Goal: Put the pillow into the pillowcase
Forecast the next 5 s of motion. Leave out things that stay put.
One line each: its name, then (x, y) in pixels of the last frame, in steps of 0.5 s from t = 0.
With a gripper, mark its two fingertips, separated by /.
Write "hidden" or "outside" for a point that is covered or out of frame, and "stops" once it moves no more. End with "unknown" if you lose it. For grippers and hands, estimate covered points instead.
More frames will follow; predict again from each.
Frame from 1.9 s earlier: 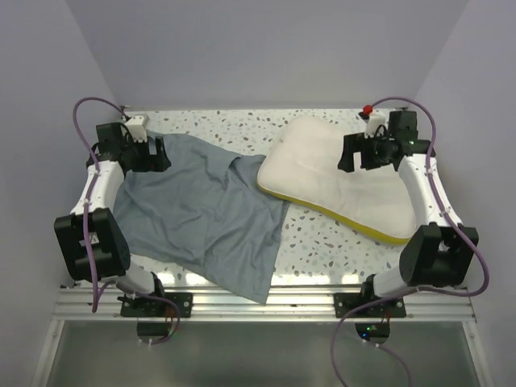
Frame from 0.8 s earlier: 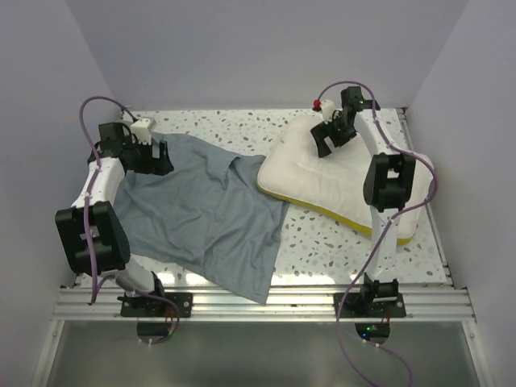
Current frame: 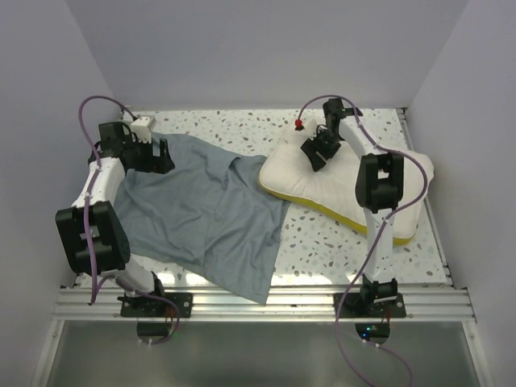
white pillow with yellow edge: (344, 181) (340, 178) (344, 185) (327, 201) (325, 211) (326, 213) (327, 213) (327, 213) (328, 215) stops
blue-grey pillowcase: (202, 208) (197, 206) (192, 194) (190, 187) stops
robot's left gripper: (152, 162)/(175, 166) (187, 166)/(209, 172) (209, 150)/(227, 153) (200, 159)/(221, 167) (200, 186)/(219, 195) (220, 186)/(237, 196) (224, 185)/(237, 192) (216, 185)/(235, 198) (209, 205)/(226, 220) (190, 196)/(204, 206) (197, 193)/(213, 205)
robot's right gripper: (315, 171)/(324, 159) (322, 159)/(322, 159) (333, 173)/(333, 173) (311, 183)/(311, 183) (309, 193)/(309, 192) (312, 194)/(312, 194) (312, 194)/(312, 194) (312, 194)/(312, 194) (314, 196)/(314, 196) stops

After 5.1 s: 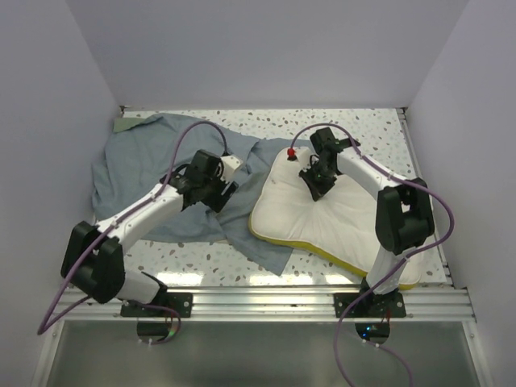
white pillow with yellow edge: (330, 217) (330, 218) (331, 218) (331, 219) (331, 218) (330, 208) (324, 189) (324, 208) (308, 220) (304, 237) (302, 220)
robot's left gripper: (206, 190)/(223, 203) (219, 191)/(227, 198) (217, 187)/(220, 189) (223, 179)/(235, 189) (221, 186)/(222, 188) (221, 170)/(221, 170) (229, 171)/(229, 171) (232, 164)/(232, 164) (232, 163)/(232, 163) (229, 166)/(229, 166) (230, 177)/(230, 177)
robot's right gripper: (316, 199)/(316, 198) (316, 199)/(316, 199) (316, 201)/(316, 200) (316, 201)/(316, 200) (316, 201)/(317, 200) (321, 187)/(321, 186) (315, 161)/(316, 161) (307, 177)/(307, 177) (277, 199)/(278, 198) (286, 223)/(286, 222) (279, 205)/(279, 204)

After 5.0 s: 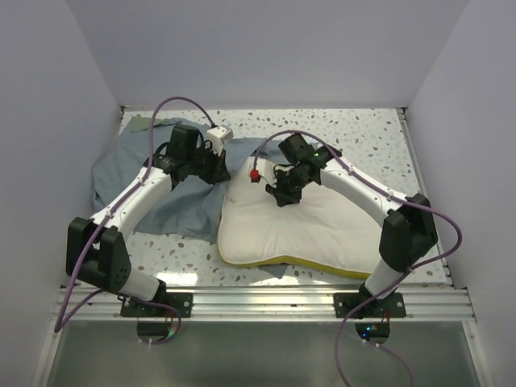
white pillow with yellow edge: (302, 219) (292, 204) (298, 185) (299, 186) (295, 188) (285, 201) (284, 203) (284, 203) (285, 206) (289, 219) (289, 232)
blue-grey pillowcase: (194, 185) (194, 184) (196, 178) (199, 176) (203, 175) (198, 181) (195, 183) (193, 184) stops
robot's left gripper: (230, 177)/(230, 177) (230, 187)/(231, 187) (226, 183)/(226, 183) (244, 185)/(244, 185) (247, 179)/(247, 179) (234, 190)/(241, 197) (231, 130)/(245, 144) (250, 136)/(263, 153) (258, 154)/(266, 177) (308, 176)/(302, 204) (306, 205)/(306, 205)
robot's right gripper: (279, 205)/(279, 204) (270, 192)/(270, 192) (281, 160)/(281, 160) (266, 165)/(266, 165) (260, 159)/(260, 159) (243, 175)/(248, 175) (288, 136)/(304, 133) (288, 140)/(308, 135) (292, 147)/(294, 146) (308, 171)/(308, 171) (315, 192)/(315, 192)

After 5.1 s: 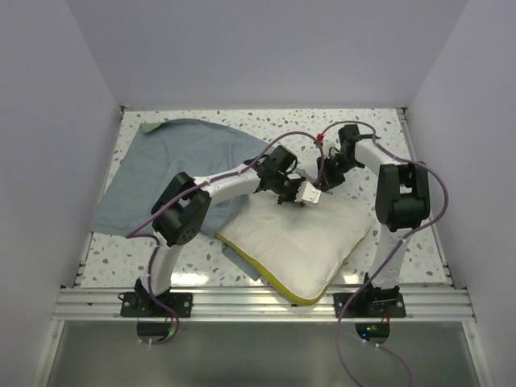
white pillow with yellow edge: (289, 234) (254, 202) (263, 195) (276, 203) (278, 202) (279, 202) (280, 198) (279, 192) (280, 191) (279, 183) (280, 177)
blue-grey pillowcase: (191, 181) (209, 156) (218, 148) (223, 149) (223, 149) (223, 149) (223, 149) (223, 148) (223, 148) (228, 148) (232, 149)
robot's left gripper: (303, 203)/(303, 203) (262, 171)/(262, 171) (258, 154)/(260, 170) (236, 155)/(242, 180) (179, 168)/(202, 175) (168, 197)/(188, 189) (195, 229)/(214, 219) (221, 206)/(231, 200) (230, 198)/(230, 198) (247, 223)/(247, 223) (247, 225)/(252, 226)
robot's right gripper: (317, 193)/(317, 193) (330, 198)/(330, 198) (337, 198)/(337, 198) (340, 160)/(346, 159) (303, 172)/(322, 156) (244, 220)/(259, 197) (251, 216)/(252, 215) (246, 199)/(247, 199) (246, 196)/(246, 196) (242, 182)/(243, 182) (245, 187)/(245, 187)

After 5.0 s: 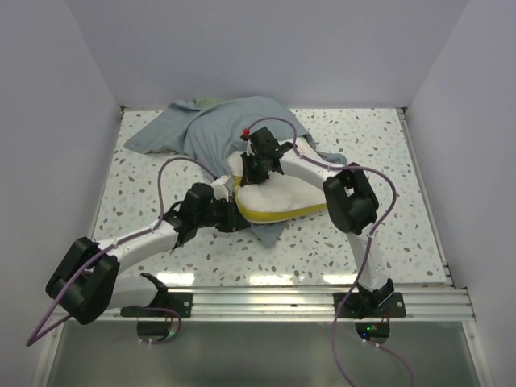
white pillow with yellow edge: (279, 177) (294, 194) (302, 206) (304, 211) (305, 217) (302, 219) (301, 220) (295, 221) (287, 221) (282, 216) (265, 215)
blue-grey pillowcase: (231, 148) (239, 160) (237, 166) (237, 169) (241, 173) (238, 188) (236, 189) (235, 186) (235, 183) (232, 182) (218, 172)
robot's left gripper: (248, 225)/(251, 225) (220, 157)/(236, 168) (241, 169)/(256, 181) (264, 173)/(264, 173) (310, 220)/(310, 220) (284, 173)/(293, 189) (299, 152)/(314, 167) (315, 165)/(315, 165) (347, 183)/(347, 183) (254, 132)/(269, 146) (230, 224)/(240, 242)
robot's right gripper: (244, 185)/(245, 185) (258, 206)/(259, 205) (268, 216)/(281, 208) (322, 206)/(330, 206) (314, 205)/(318, 207) (318, 192)/(328, 194) (346, 193)/(363, 201) (340, 202)/(344, 205) (334, 198)/(336, 200) (326, 182)/(344, 185) (308, 216)/(326, 214)

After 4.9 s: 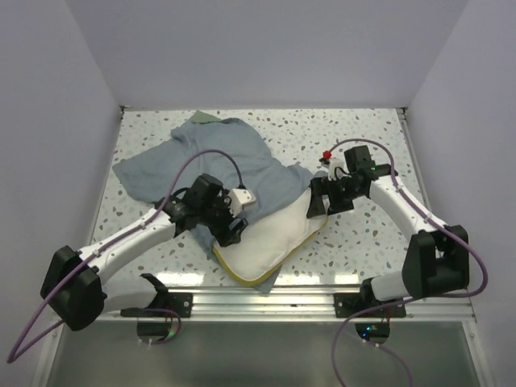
white pillow with yellow edge: (262, 223) (276, 179) (278, 169) (274, 169) (261, 171) (247, 184) (246, 184) (244, 184) (237, 179) (233, 175) (229, 172)
blue-grey pillowcase: (216, 176) (225, 153) (226, 148) (226, 148) (229, 157) (195, 184) (195, 184) (193, 185) (186, 185) (182, 183) (191, 183)
robot's left gripper: (229, 219)/(239, 238) (250, 177)/(260, 188) (241, 163)/(256, 178) (245, 181)/(245, 182) (293, 193)/(293, 193) (263, 210)/(267, 221) (292, 177)/(296, 204) (284, 194)/(284, 194) (275, 186)/(275, 186) (269, 176)/(269, 176) (262, 173)/(262, 173)
robot's right gripper: (307, 216)/(326, 213) (327, 174)/(347, 178) (309, 186)/(326, 192) (302, 193)/(308, 196) (292, 188)/(292, 188) (278, 188)/(283, 192) (307, 193)/(317, 198) (309, 204)/(325, 209) (279, 203)/(291, 206) (266, 203)/(268, 204) (301, 200)/(301, 200)

